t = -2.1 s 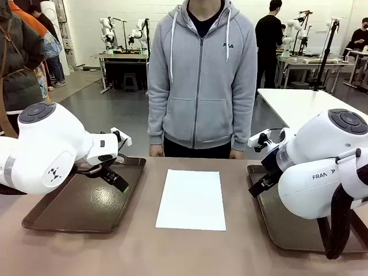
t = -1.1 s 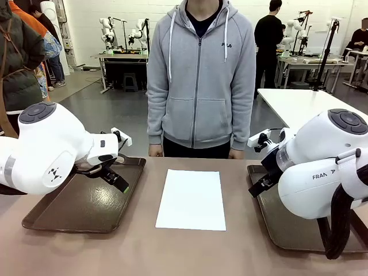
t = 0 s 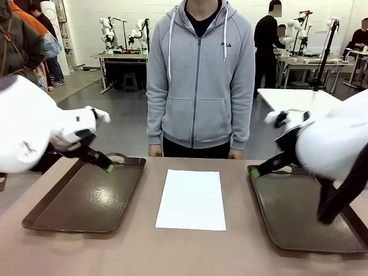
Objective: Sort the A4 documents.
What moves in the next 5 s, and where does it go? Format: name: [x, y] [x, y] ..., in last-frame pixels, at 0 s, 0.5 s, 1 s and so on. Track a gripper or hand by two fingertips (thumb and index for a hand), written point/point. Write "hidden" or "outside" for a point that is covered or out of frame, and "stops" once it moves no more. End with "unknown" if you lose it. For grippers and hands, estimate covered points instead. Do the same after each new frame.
white A4 sheet: [192, 199] [192, 199] [192, 199] [192, 199] [192, 199] [192, 199] [192, 199] [191, 199] [201, 176] [203, 139] [205, 138]
hand on the left: [160, 157]/[156, 160] [160, 157]/[156, 160] [160, 157]/[156, 160] [160, 157]/[156, 160] [159, 157]/[155, 160] [163, 160]/[157, 162] [175, 171]/[164, 172] [172, 173]/[165, 171] [170, 152]/[167, 156] [177, 132]/[170, 133] [169, 132]/[165, 133]
hand on the right: [230, 159]/[234, 162] [229, 159]/[233, 162] [229, 159]/[233, 162] [229, 159]/[233, 162] [229, 159]/[233, 162] [224, 157]/[227, 161] [217, 157]/[220, 164] [219, 159]/[220, 166] [224, 152]/[225, 167] [217, 128]/[224, 134] [216, 132]/[223, 135]
robot's left gripper: [111, 172]/[92, 162] [86, 149]/[66, 146] [77, 150]/[58, 148] [75, 150]/[55, 148] stops
robot's right gripper: [272, 169]/[252, 177] [313, 146]/[298, 152] [323, 142]/[310, 149] stops

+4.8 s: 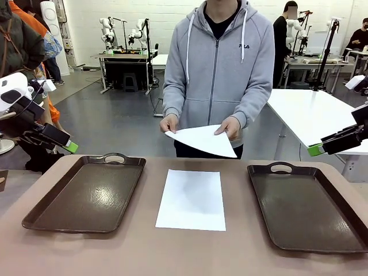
white A4 sheet: [206, 140] [203, 135] [200, 130] [199, 126] [201, 125] [202, 128] [202, 124] [201, 124] [199, 124] [198, 123] [197, 122]
hand on the left: [175, 133]/[168, 133] [161, 130]/[161, 132] [147, 128]/[153, 131] [121, 134]/[116, 141] [104, 142]/[89, 154] [109, 139]/[95, 150] [105, 143]/[91, 155] [104, 144]/[90, 156] stops
hand on the right: [215, 133]/[223, 136] [216, 131]/[224, 134] [217, 128]/[225, 131] [219, 126]/[227, 129] [221, 124]/[230, 126] [221, 125]/[230, 129] [218, 121]/[227, 125] [216, 121]/[226, 124] [215, 121]/[225, 124] [214, 120]/[223, 123] [213, 119]/[222, 122]
robot's left gripper: [74, 150]/[55, 147] [74, 150]/[55, 147] [74, 150]/[55, 147] [74, 150]/[55, 147] [74, 150]/[55, 147] [74, 150]/[55, 147] [74, 150]/[55, 147] [74, 150]/[55, 147] [87, 151]/[68, 153] [132, 131]/[117, 145] [156, 116]/[143, 134]

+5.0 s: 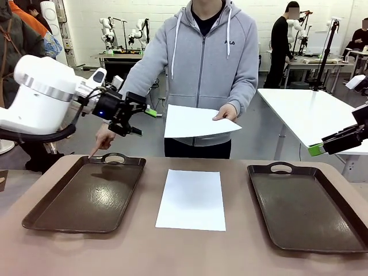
white A4 sheet: [197, 122] [196, 122] [197, 122] [196, 123] [194, 123] [194, 124] [194, 128] [188, 135] [182, 136] [173, 138] [158, 145]
hand on the right: [213, 119]/[222, 122] [212, 119]/[221, 122] [213, 119]/[222, 122] [212, 119]/[221, 122] [211, 119]/[221, 122] [212, 118]/[221, 122] [215, 118]/[223, 123] [217, 126]/[221, 130] [224, 147]/[227, 150] [229, 157]/[233, 160] [231, 157]/[235, 160]
robot's left gripper: [156, 116]/[143, 134] [176, 115]/[167, 135] [181, 112]/[175, 134] [183, 115]/[181, 129] [183, 123]/[182, 127] [181, 126]/[181, 127] [180, 126]/[180, 126] [180, 127]/[180, 127] [180, 127]/[180, 127] [180, 127]/[180, 127] [167, 135]/[167, 135]

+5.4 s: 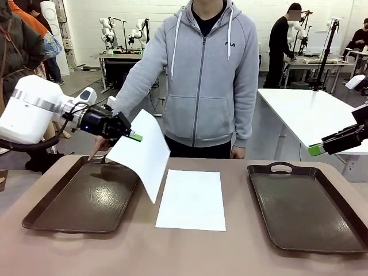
white A4 sheet: [145, 151] [131, 164] [117, 177] [105, 183] [97, 188] [97, 189] [97, 191] stops
hand on the left: [102, 147]/[88, 160] [102, 146]/[89, 158] [102, 144]/[90, 156] [103, 144]/[92, 156] [103, 144]/[92, 156] [103, 144]/[92, 155] [103, 144]/[92, 155] [112, 145]/[102, 155] [134, 149]/[127, 155] [156, 152]/[151, 155] [163, 154]/[158, 156]
robot's left gripper: [142, 141]/[142, 141] [127, 152]/[127, 153] [113, 164]/[113, 164] [97, 175]/[96, 175] [85, 179]/[85, 179] [79, 185]/[79, 185] [81, 187]/[80, 188] [86, 185]/[83, 187] [91, 183]/[76, 189] [85, 180]/[65, 187] [84, 177]/[62, 185]

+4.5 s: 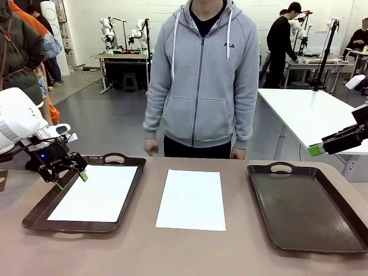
hand on the left: [156, 152]/[151, 155] [163, 154]/[158, 156] [162, 154]/[158, 156] [162, 155]/[158, 156] [163, 155]/[159, 156] [163, 155]/[159, 156] [163, 155]/[159, 156] [163, 155]/[159, 156] [162, 155]/[158, 156] [162, 155]/[158, 156] [166, 159]/[159, 161]
hand on the right: [232, 158]/[236, 160] [231, 158]/[235, 160] [229, 158]/[233, 160] [229, 158]/[233, 160] [230, 158]/[234, 160] [230, 158]/[234, 160] [230, 158]/[234, 160] [230, 158]/[234, 160] [230, 158]/[234, 160] [230, 158]/[234, 160] [224, 153]/[228, 156]
robot's left gripper: [85, 180]/[65, 187] [84, 177]/[62, 185] [84, 178]/[63, 185] [84, 178]/[63, 185] [84, 178]/[63, 184] [91, 149]/[70, 147] [87, 122]/[73, 114] [62, 127]/[50, 121] [64, 125]/[54, 121] [67, 127]/[58, 124] [67, 127]/[59, 125]

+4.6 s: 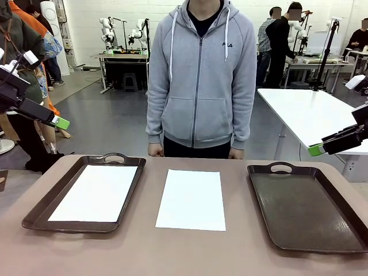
white A4 sheet: [192, 199] [192, 199] [192, 199] [192, 196] [195, 179] [197, 162] [206, 139] [200, 134] [194, 131] [190, 127] [192, 125]
hand on the left: [162, 155]/[158, 156] [166, 160]/[160, 162] [171, 165]/[161, 167] [174, 167]/[162, 169] [173, 155]/[164, 157] [172, 143]/[166, 145] [175, 130]/[173, 133] [176, 127]/[171, 129] [173, 124]/[167, 127] [168, 122]/[163, 124] [148, 126]/[151, 135]
hand on the right: [230, 158]/[234, 160] [222, 152]/[226, 155] [214, 146]/[218, 150] [209, 142]/[213, 147] [214, 140]/[218, 151] [220, 139]/[222, 156] [222, 132]/[228, 138] [221, 129]/[229, 132] [218, 127]/[225, 130] [214, 124]/[220, 128] [218, 124]/[222, 128]

